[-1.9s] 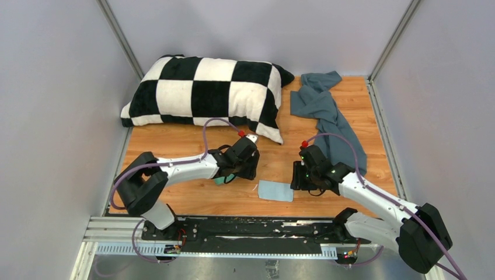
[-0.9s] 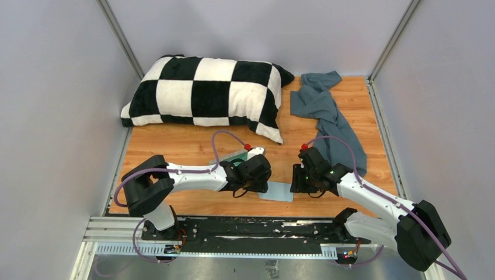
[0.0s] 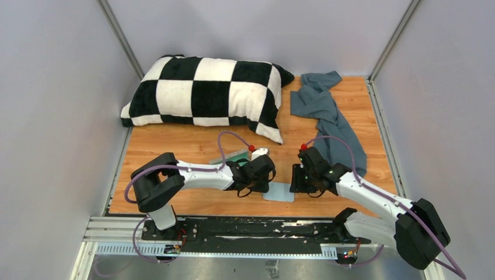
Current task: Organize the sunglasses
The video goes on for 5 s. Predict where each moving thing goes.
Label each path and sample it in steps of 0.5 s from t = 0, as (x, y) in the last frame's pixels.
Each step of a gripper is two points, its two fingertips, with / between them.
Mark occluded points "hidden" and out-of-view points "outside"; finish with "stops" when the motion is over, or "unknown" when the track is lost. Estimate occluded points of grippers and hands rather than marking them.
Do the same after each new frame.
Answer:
light blue cleaning cloth: (278, 192) (277, 192) (277, 192) (270, 186) (250, 176) (237, 173) stops
robot's left gripper: (264, 187)/(268, 188) (265, 188)/(265, 188) (264, 188)/(264, 188) (258, 181)/(258, 181) (230, 174)/(230, 174) (222, 172)/(222, 172) (219, 171)/(219, 171) (219, 173)/(220, 173) (214, 174)/(217, 173) (222, 175)/(226, 175) (243, 178)/(248, 179)
robot's right gripper: (291, 190)/(299, 190) (288, 190)/(293, 191) (289, 191)/(289, 191) (280, 185)/(280, 185) (257, 167)/(257, 167) (248, 165)/(248, 165) (245, 164)/(245, 164) (245, 164)/(245, 164) (243, 162)/(248, 161) (257, 160)/(263, 159) (308, 159)/(320, 161)

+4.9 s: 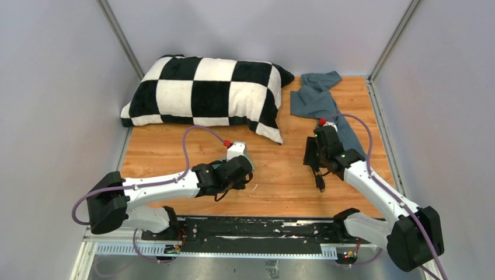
black sunglasses: (317, 176) (316, 177) (315, 177) (300, 193) (300, 196) (300, 196) (300, 196) (300, 194) (299, 191) stops
robot's right gripper: (305, 159)/(317, 160) (310, 161)/(322, 165) (301, 163)/(313, 167) (282, 189)/(294, 188) (298, 175)/(309, 178) (302, 194)/(310, 200) (301, 195)/(305, 199) (300, 197)/(303, 200) (301, 190)/(306, 193) (295, 185)/(304, 192) (292, 188)/(302, 197)

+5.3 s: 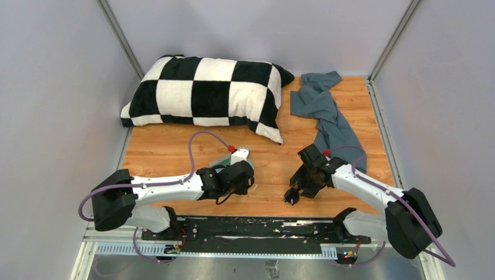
grey glasses case with green lining: (232, 166) (232, 166) (232, 166) (232, 166) (232, 166) (233, 169) (237, 172) stops
robot's left gripper: (243, 184)/(248, 185) (242, 185)/(247, 186) (242, 185)/(247, 186) (235, 173)/(243, 174) (201, 155)/(210, 153) (206, 164)/(215, 162) (215, 182)/(223, 180) stops
robot's right gripper: (291, 184)/(302, 193) (289, 181)/(299, 187) (288, 181)/(298, 183) (289, 181)/(296, 182) stops

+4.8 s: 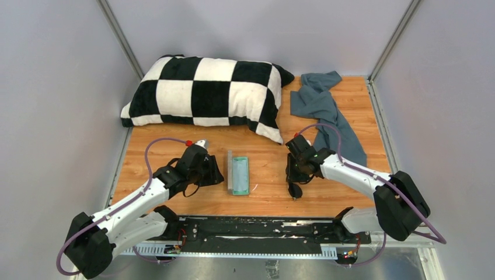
black sunglasses: (293, 183) (293, 183) (293, 183) (286, 181) (270, 183) (268, 183) (268, 183) (268, 183) (267, 183) (267, 181) (257, 174)
robot's right gripper: (287, 180)/(293, 180) (288, 179)/(292, 179) (288, 179)/(291, 179) (282, 178)/(285, 178) (272, 177)/(275, 177) (265, 177)/(278, 176) (261, 180)/(273, 178) (261, 182)/(271, 182) (263, 182)/(266, 182) (265, 180)/(268, 180) (255, 169)/(257, 170)

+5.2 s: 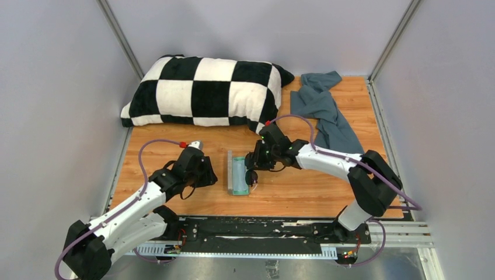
black sunglasses: (251, 169) (238, 173) stops
robot's left gripper: (207, 180)/(216, 178) (206, 180)/(215, 178) (206, 181)/(214, 180) (205, 182)/(214, 180) (206, 182)/(215, 180) (208, 181)/(217, 179) (208, 181)/(217, 179) (214, 172)/(222, 170) (221, 170)/(226, 169) (223, 170)/(227, 169) (227, 171)/(230, 170)
robot's right gripper: (248, 168)/(250, 168) (235, 172)/(237, 173) (235, 172)/(237, 173) (235, 172)/(237, 172) (238, 175)/(241, 175) (236, 173)/(244, 175) (240, 172)/(249, 173) (250, 175)/(255, 176) (248, 175)/(251, 176) stops

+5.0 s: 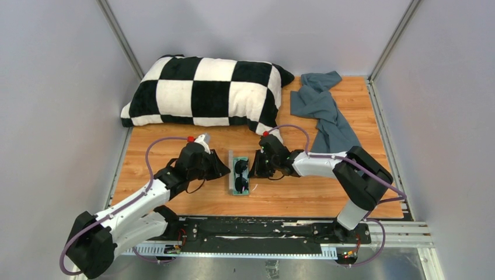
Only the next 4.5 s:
robot's left gripper: (227, 171)/(230, 170) (233, 170)/(235, 169) (237, 172)/(239, 172) (234, 173)/(237, 173) (226, 168)/(230, 167) (229, 178)/(233, 177) (232, 176)/(237, 176) (231, 170)/(237, 169) (228, 174)/(233, 173) (212, 159)/(221, 158)
robot's right gripper: (248, 176)/(249, 176) (248, 176)/(248, 176) (247, 176)/(247, 176) (247, 175)/(247, 175) (256, 171)/(259, 171) (257, 179)/(258, 179) (258, 179)/(259, 179) (257, 176)/(259, 176) (250, 177)/(252, 177) (273, 138)/(290, 135)

